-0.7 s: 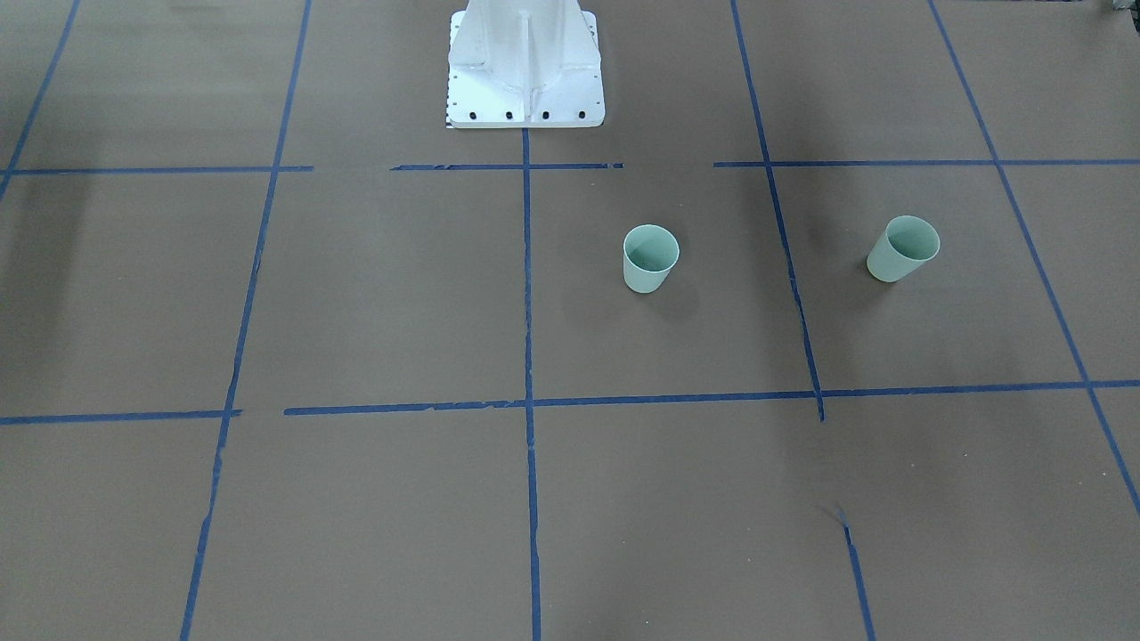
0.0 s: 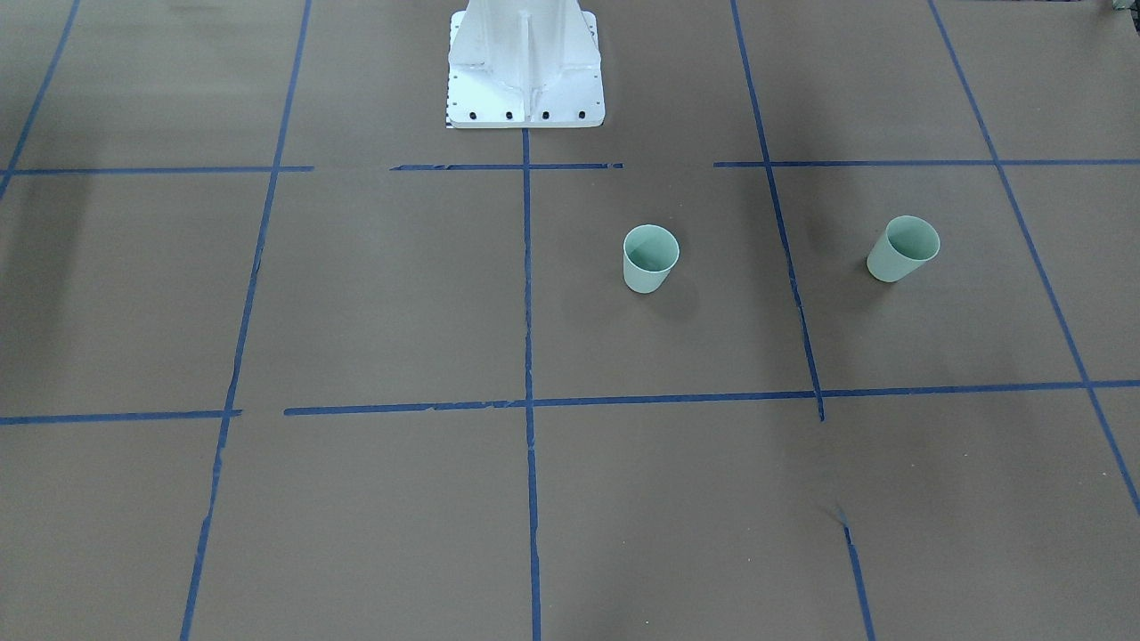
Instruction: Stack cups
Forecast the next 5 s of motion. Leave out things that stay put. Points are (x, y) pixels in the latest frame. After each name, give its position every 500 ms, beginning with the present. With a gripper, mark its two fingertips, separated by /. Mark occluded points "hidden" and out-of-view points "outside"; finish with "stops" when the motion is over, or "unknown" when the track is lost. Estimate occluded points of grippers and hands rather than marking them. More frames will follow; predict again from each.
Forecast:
mint green cup: (903, 249) (903, 249) (903, 249) (903, 249) (901, 248) (899, 247) (873, 244) (791, 239) (709, 234) (667, 230) (654, 240)
robot's left gripper: outside outside/(1132, 178) (1068, 220)/(1012, 211) (991, 239)/(935, 240) (961, 236)/(906, 239) (936, 238)/(910, 240) (918, 237)/(917, 237) (873, 237)/(871, 237) (738, 225)/(736, 225) (684, 216)/(682, 217) (685, 222)/(684, 223)

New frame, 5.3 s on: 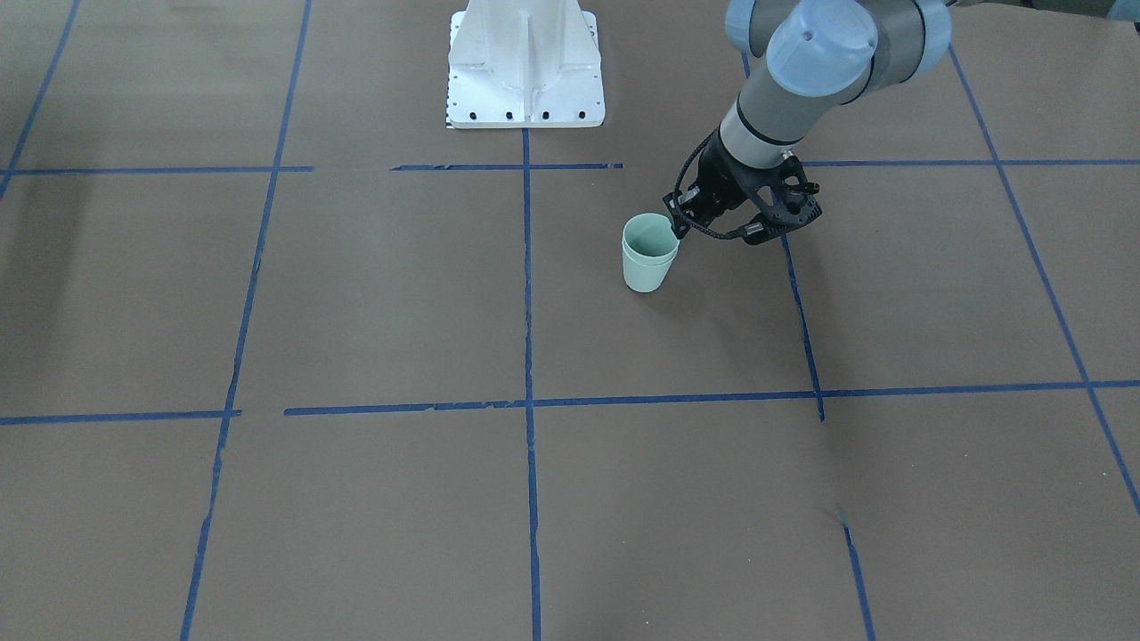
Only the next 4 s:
robot's left gripper: (695, 224)/(679, 230) (726, 210)/(671, 226) (865, 231)/(802, 232) (1093, 242)/(1022, 229) outside outside stops

